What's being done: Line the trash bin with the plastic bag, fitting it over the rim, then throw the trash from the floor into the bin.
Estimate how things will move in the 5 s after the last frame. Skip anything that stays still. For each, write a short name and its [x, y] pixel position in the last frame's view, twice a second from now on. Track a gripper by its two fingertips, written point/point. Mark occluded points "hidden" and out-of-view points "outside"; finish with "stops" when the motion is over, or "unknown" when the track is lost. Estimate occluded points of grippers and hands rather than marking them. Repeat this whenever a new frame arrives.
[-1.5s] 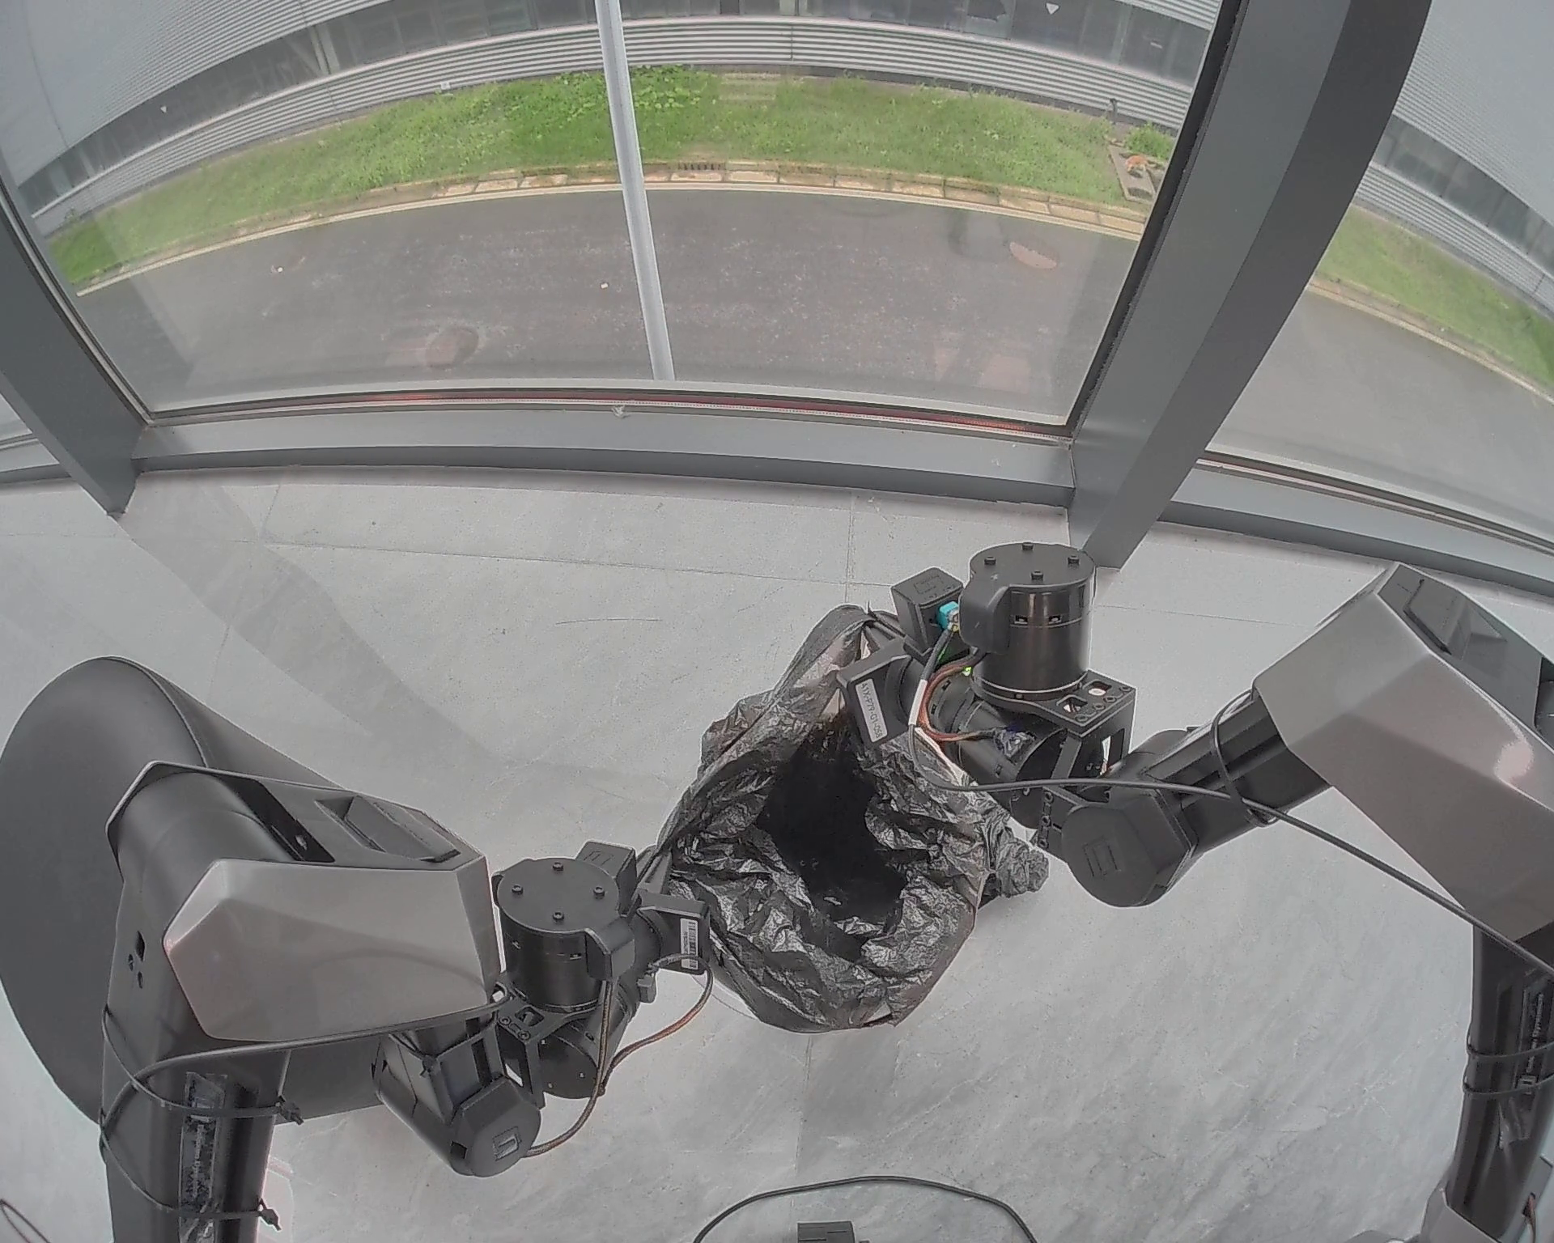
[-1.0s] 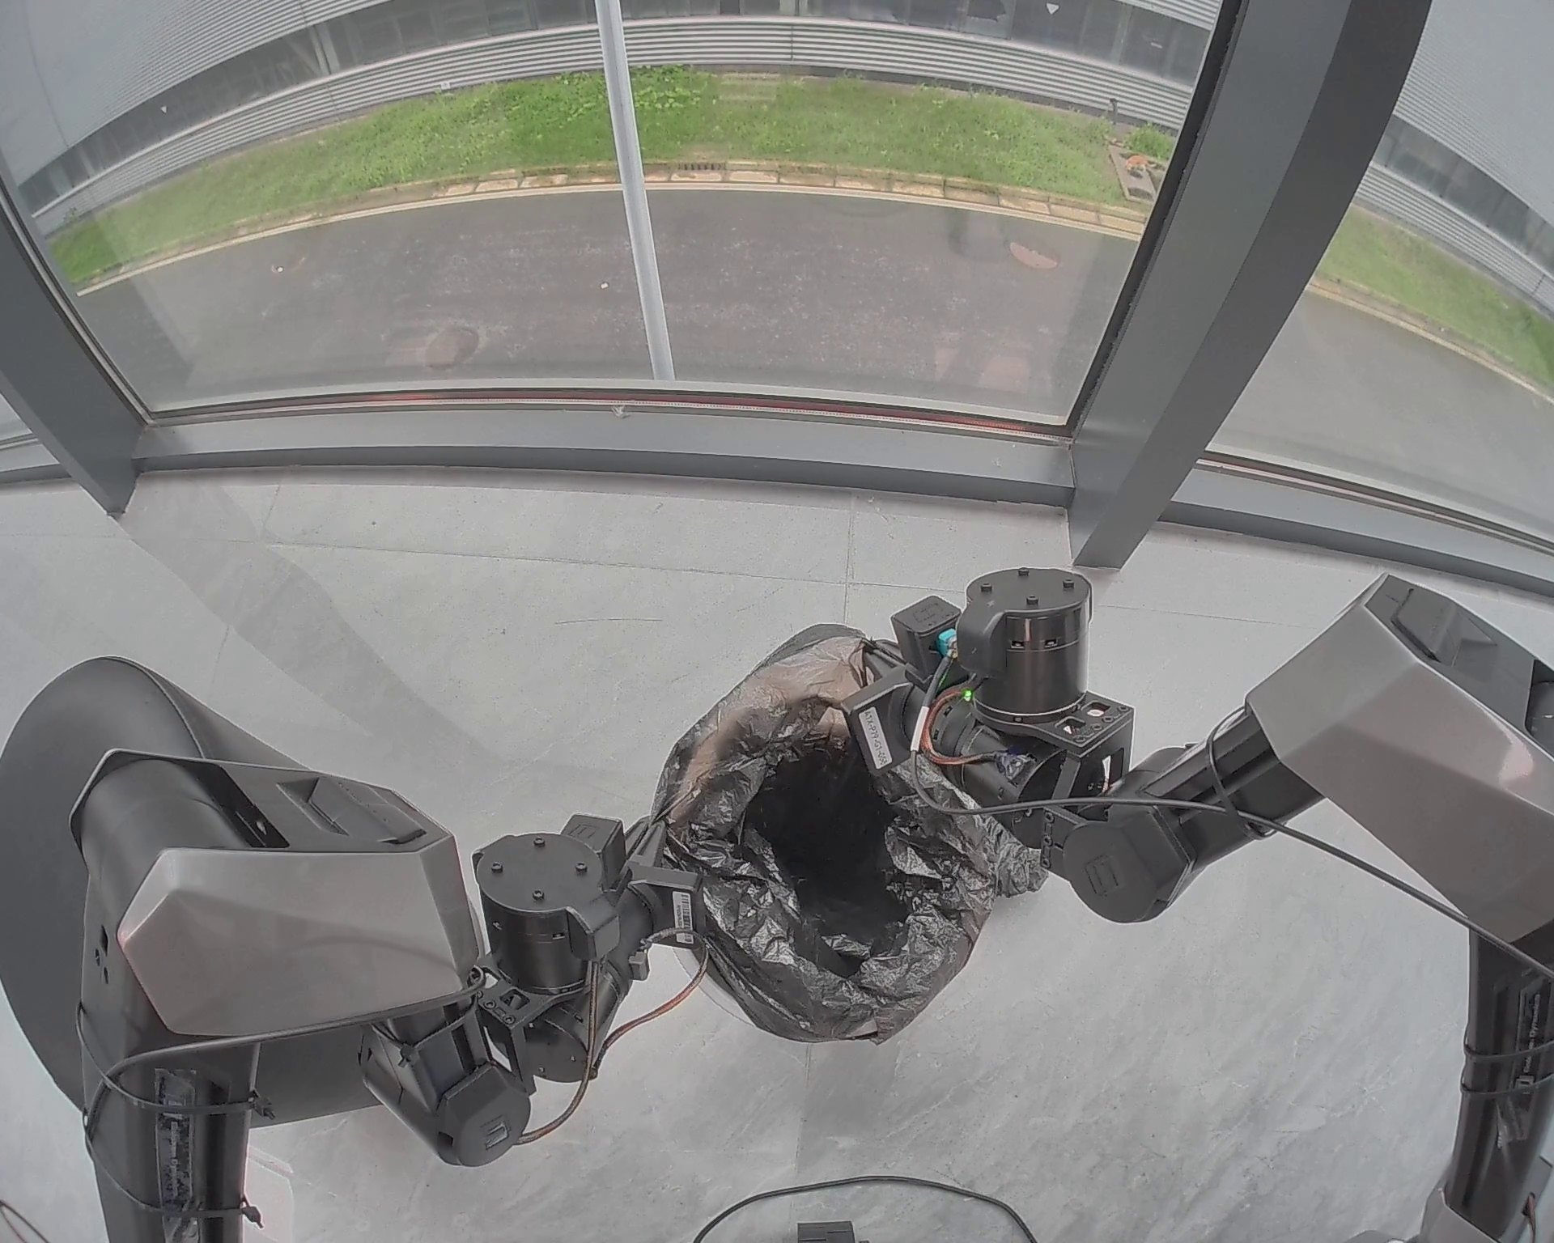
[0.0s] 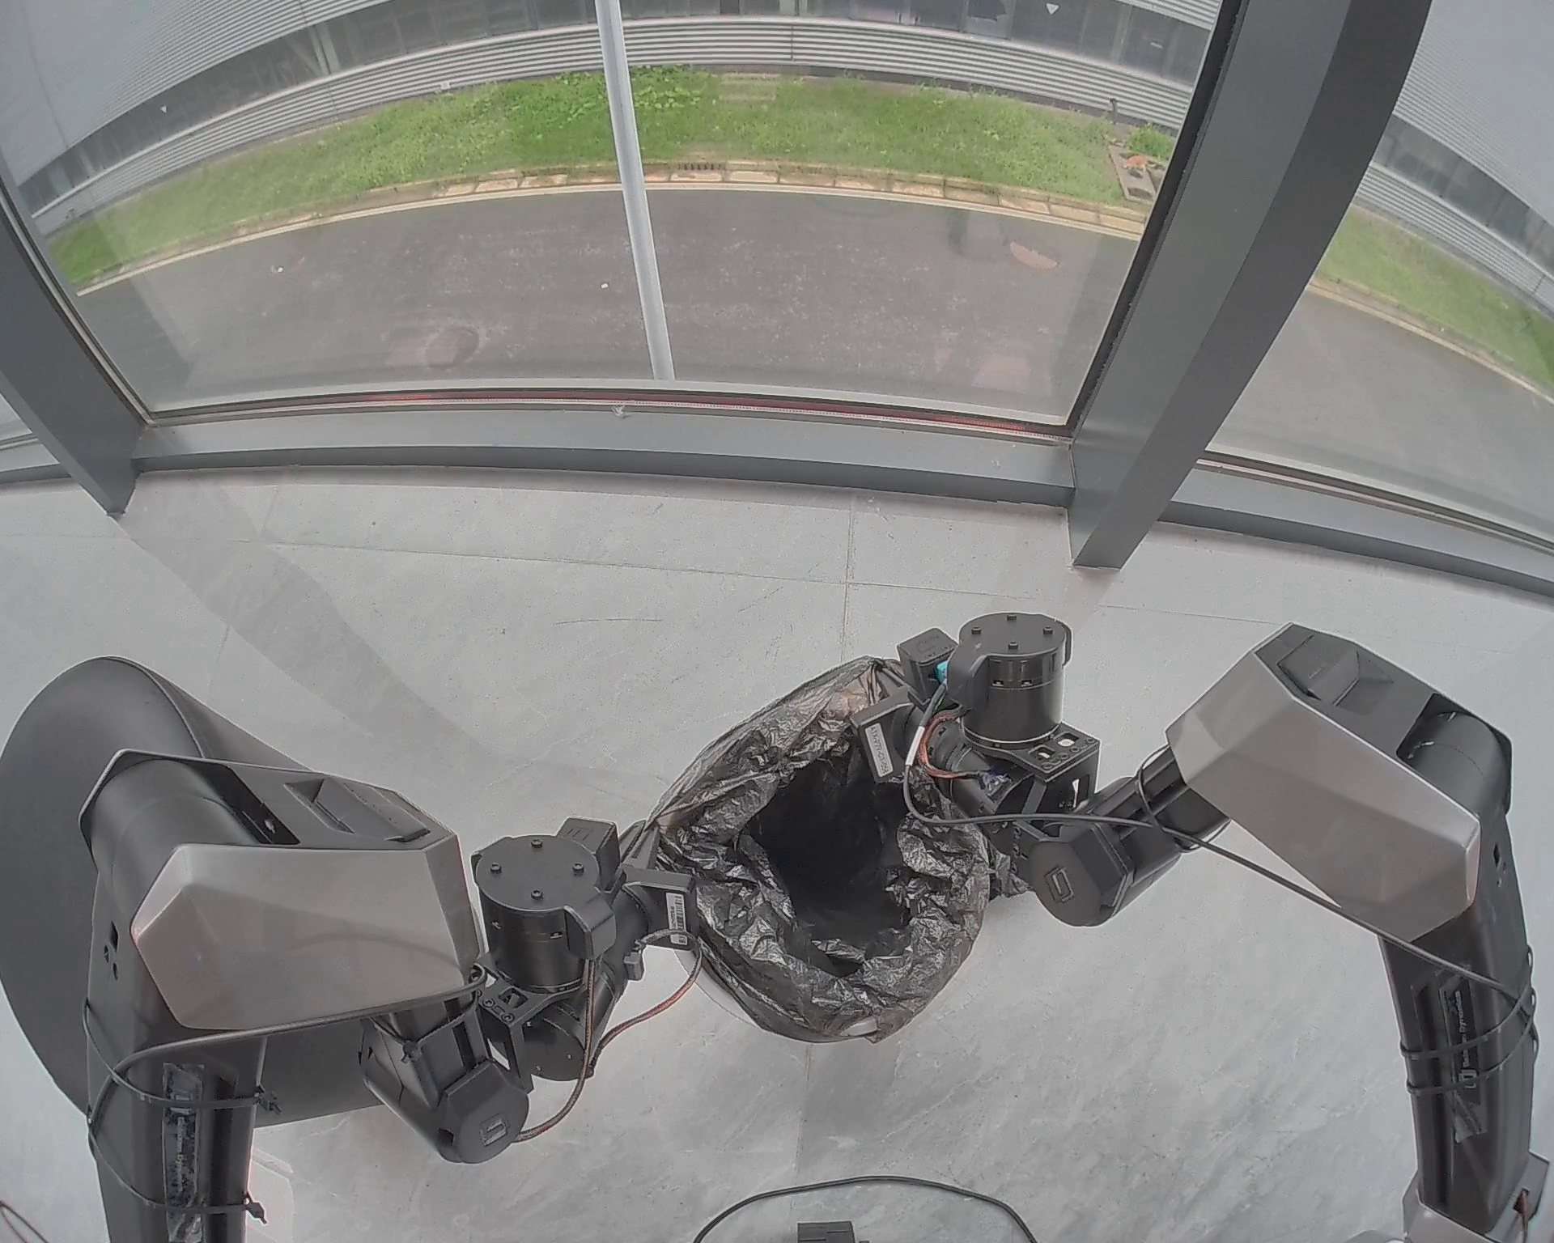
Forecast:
round trash bin: [818, 867] [817, 867] [817, 867] [816, 867] [814, 867] [813, 867] [811, 865] [809, 855] [806, 851] [804, 850] [799, 840]
robot's left gripper: [650, 832]/[655, 833] [650, 834]/[656, 835] [650, 835]/[656, 836] [650, 833]/[655, 833] [643, 818]/[649, 818] [627, 811]/[651, 812] [564, 823]/[686, 822] [552, 834]/[670, 831] [563, 824]/[687, 823] [545, 822]/[665, 819] [543, 826]/[662, 823]
robot's right gripper: [883, 673]/[888, 671] [887, 681]/[892, 678] [888, 674]/[896, 671] [830, 687]/[941, 640] [843, 688]/[957, 638] [859, 675]/[976, 628] [875, 648]/[999, 611] [890, 636]/[1015, 606] [905, 638]/[1028, 610] stops

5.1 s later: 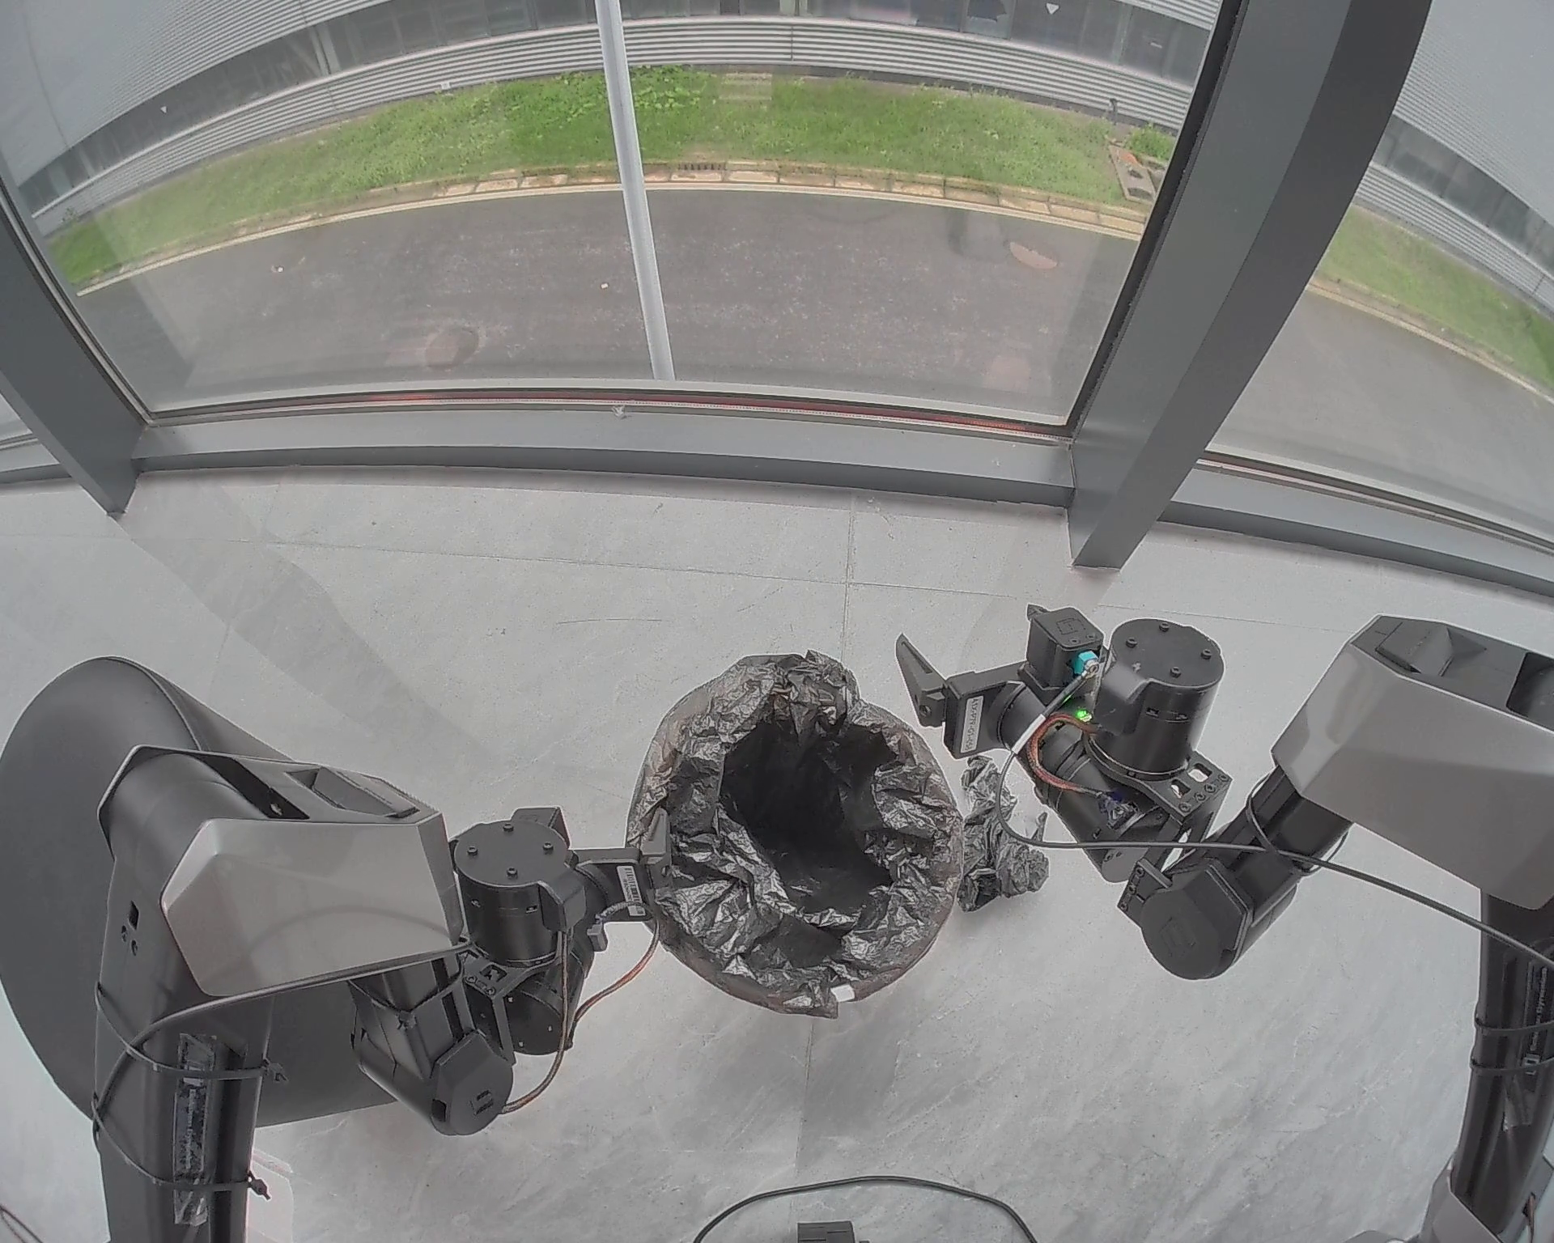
robot's left gripper: [542, 823]/[661, 820] [523, 812]/[643, 808] [507, 799]/[626, 793] [536, 812]/[659, 807] [525, 844]/[643, 839] [519, 827]/[640, 820] [488, 809]/[605, 798] [588, 796]/[725, 792] [712, 885]/[848, 905] [733, 883]/[857, 905] [688, 827]/[810, 844]

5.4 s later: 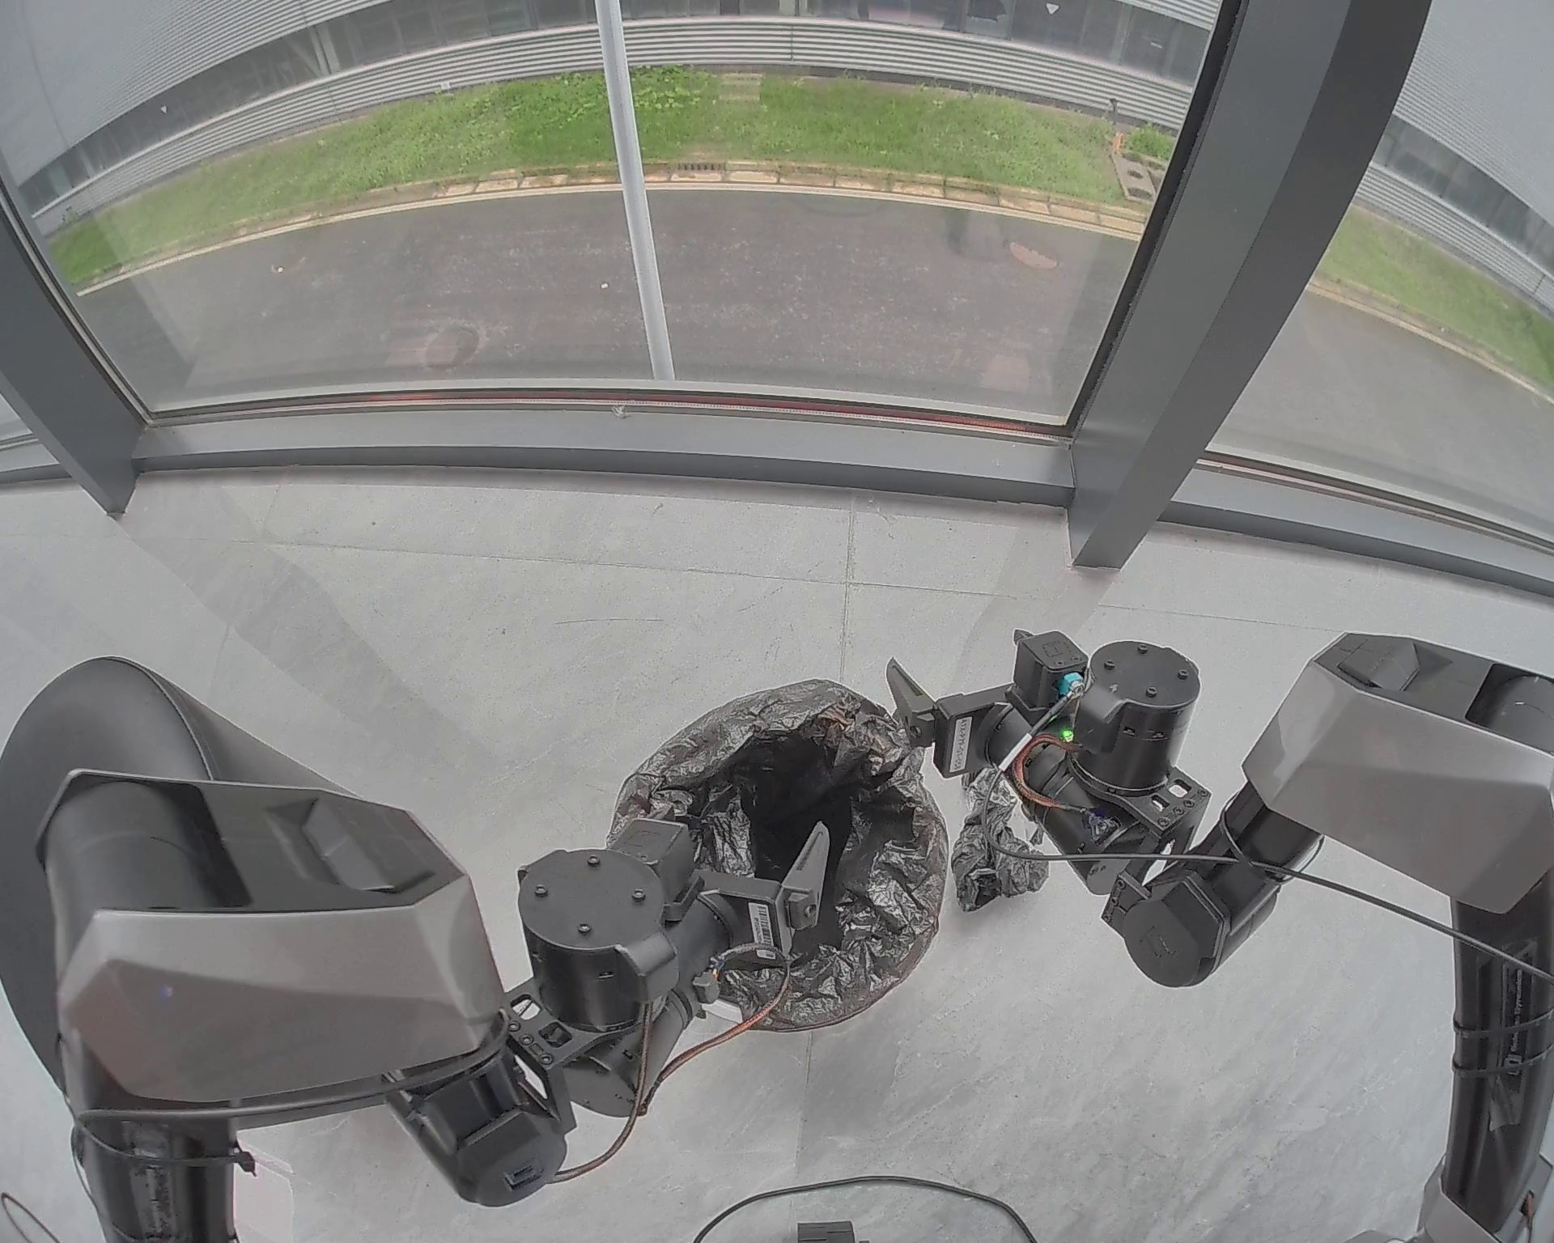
crumpled black and clear plastic trash: [1003, 823] [1003, 823] [1003, 823] [1003, 823] [1003, 823] [991, 839] [977, 827] [964, 808] [947, 794] stops
robot's left gripper: [679, 817]/[820, 836] [569, 740]/[707, 727] [474, 681]/[598, 645] [435, 654]/[549, 613] [433, 668]/[544, 628] [440, 678]/[550, 639] stops
robot's right gripper: [898, 667]/[1016, 642] [913, 743]/[1022, 715] [967, 707]/[1069, 699] [949, 714]/[1049, 712] [962, 849]/[1055, 837] [991, 970]/[1079, 949] [1004, 1007]/[1092, 977] [947, 889]/[1033, 851] [949, 886]/[1025, 830] [969, 868]/[1043, 811] [917, 835]/[993, 778]

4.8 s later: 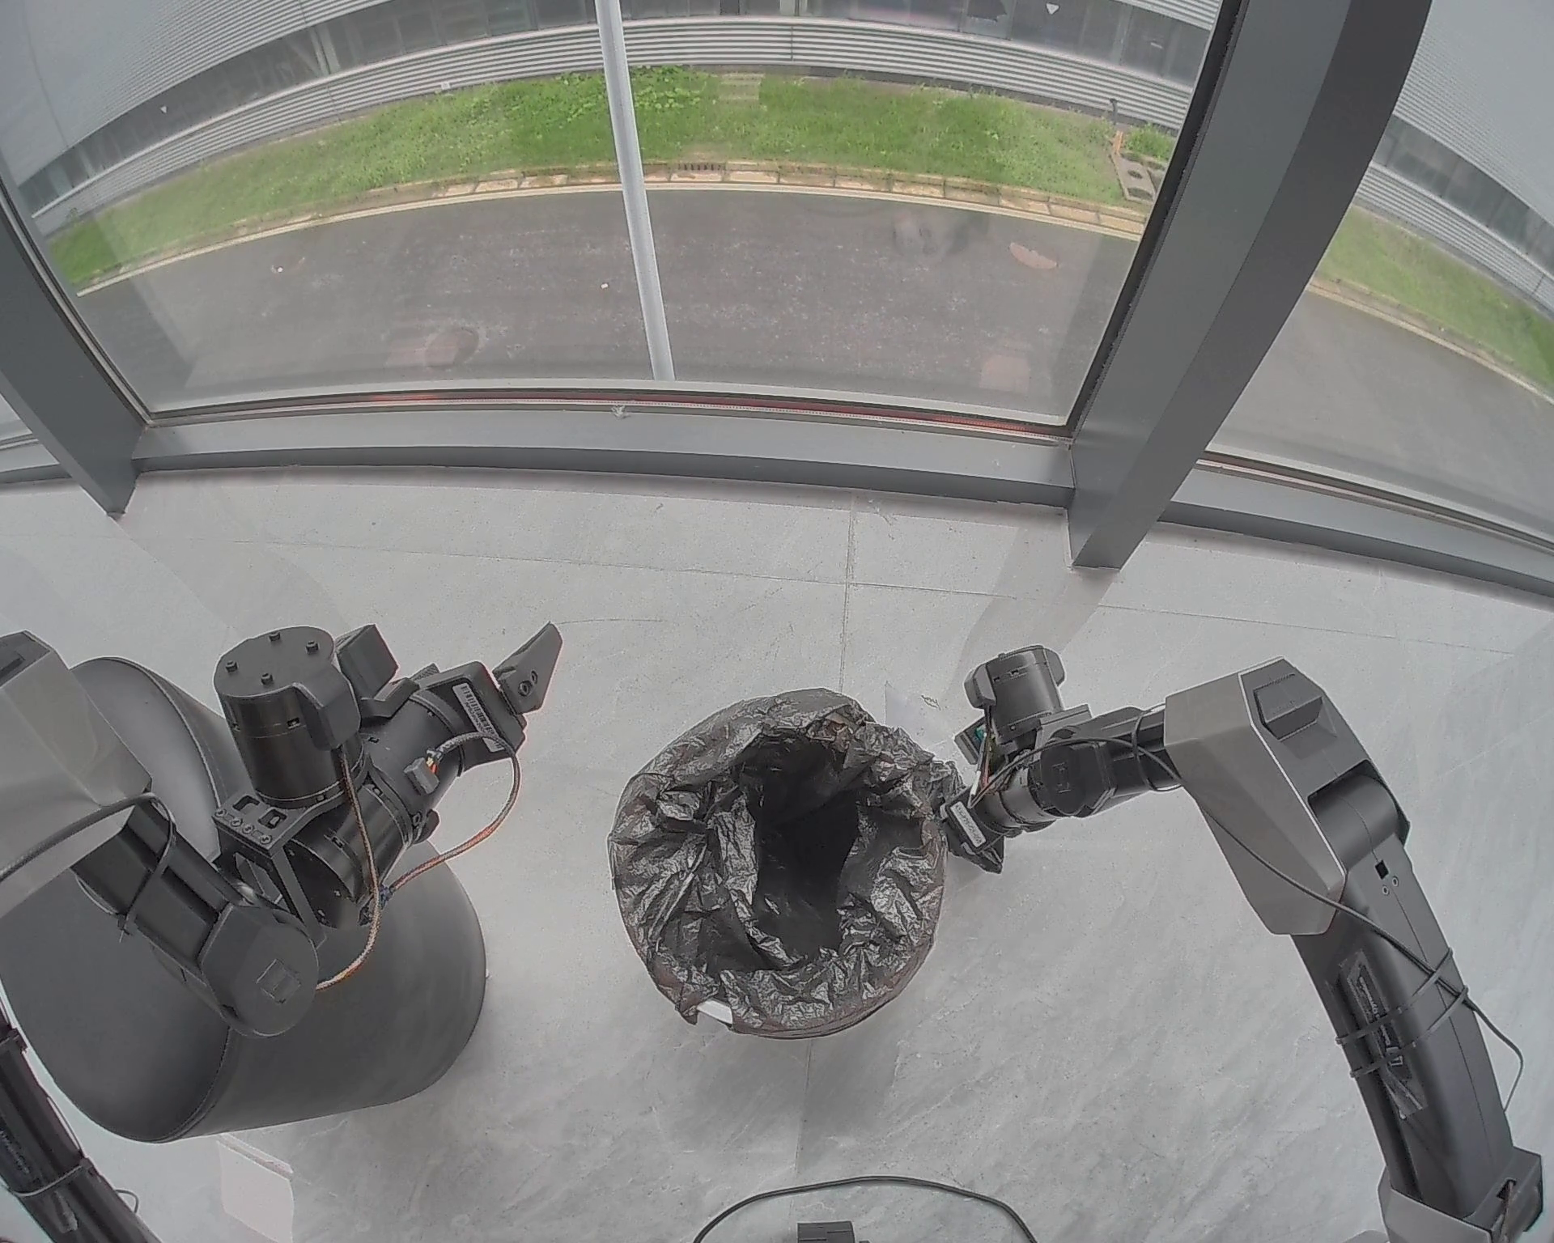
crumpled black and clear plastic trash: [949, 789] [940, 818] [935, 774] [915, 680] [925, 751] [926, 828] [865, 869] [837, 863] [832, 856] stops
robot's left gripper: [445, 675]/[556, 639] [443, 670]/[554, 633] [442, 669]/[553, 633] [446, 663]/[559, 627] [448, 659]/[563, 623] [459, 668]/[575, 634] [462, 672]/[579, 639] [465, 680]/[583, 651] [474, 688]/[592, 661] [470, 672]/[590, 647] [424, 642]/[552, 622]
robot's right gripper: [939, 832]/[1014, 777] [935, 845]/[969, 818] [970, 807]/[974, 804] [945, 717]/[949, 713] [963, 812]/[970, 808] [930, 835]/[937, 832] [826, 899]/[833, 897] [821, 882]/[828, 881] [725, 883]/[852, 867] [709, 884]/[832, 859] [916, 911]/[1039, 841]

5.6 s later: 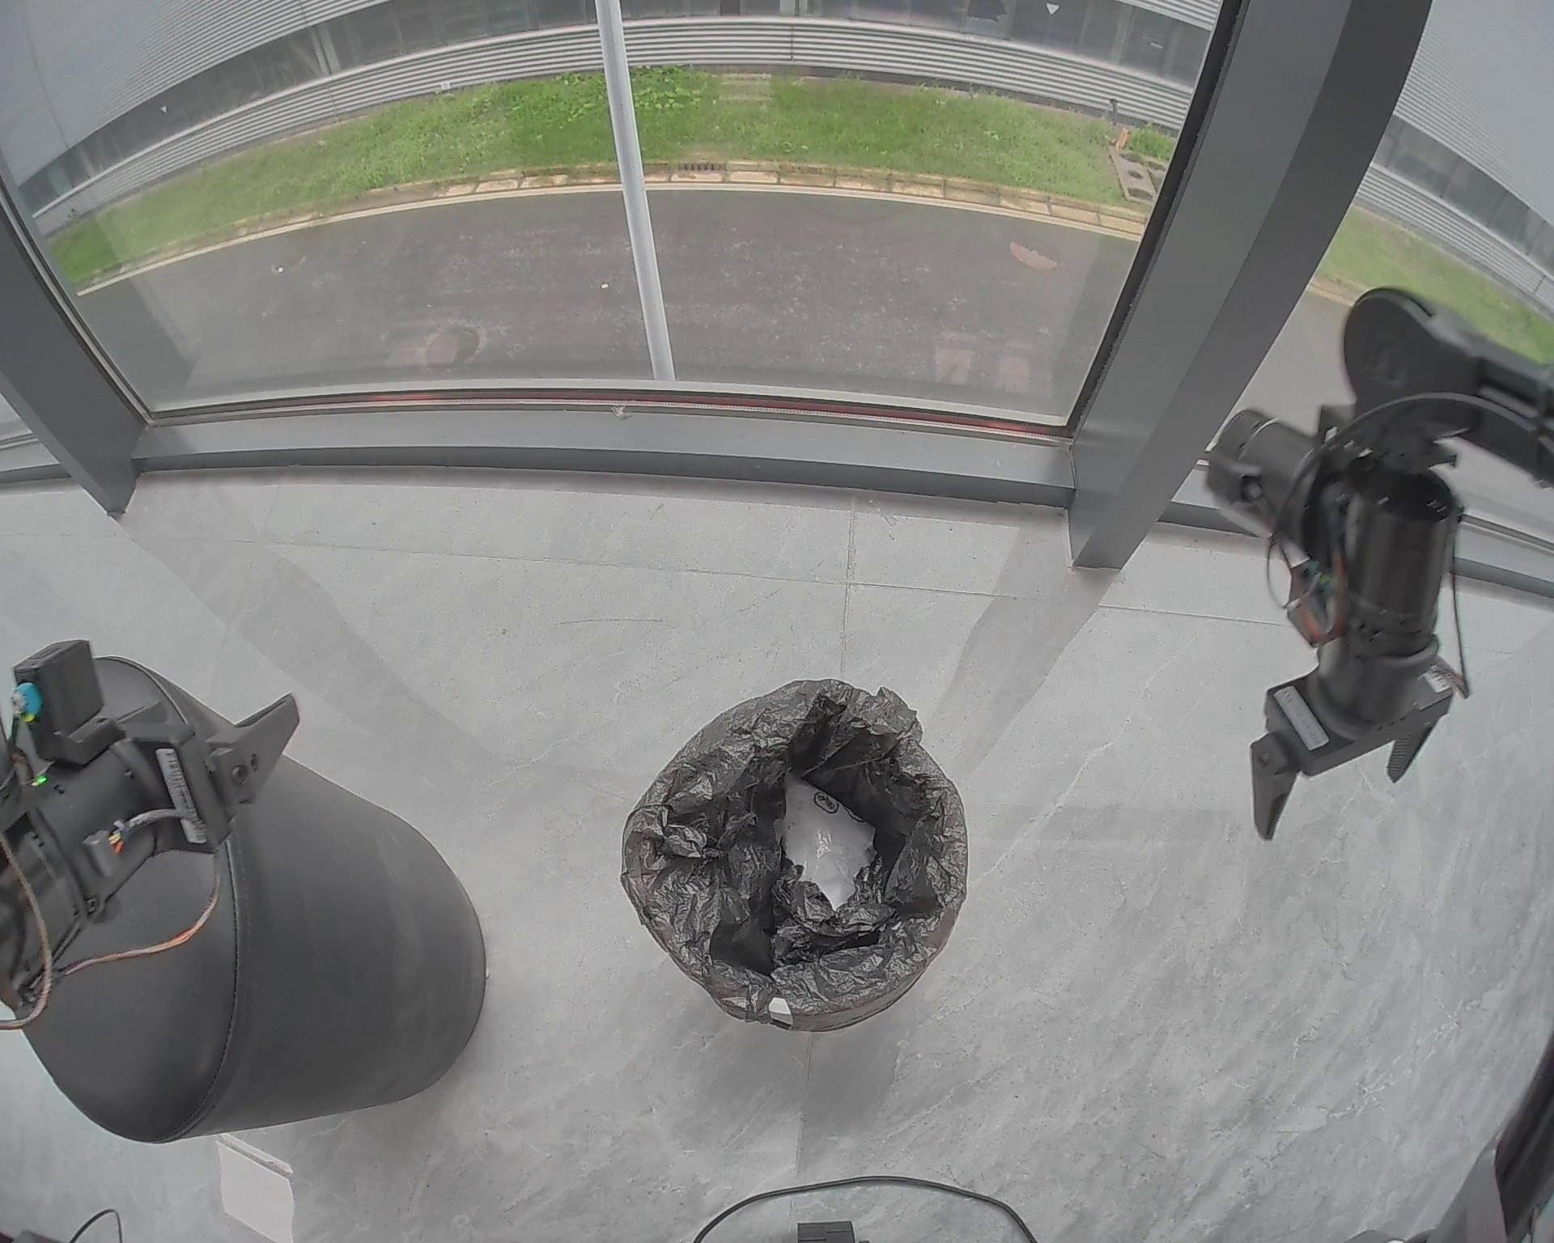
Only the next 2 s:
robot's left gripper: [171, 712]/[294, 708] [88, 792]/[197, 799] [77, 922]/[177, 936] [51, 1048]/[136, 1062] [72, 1104]/[160, 1127]
robot's right gripper: [1271, 829]/[1394, 775] [1461, 663]/[1543, 674] [1551, 866]/outside [1524, 1038]/outside [1478, 1033]/outside

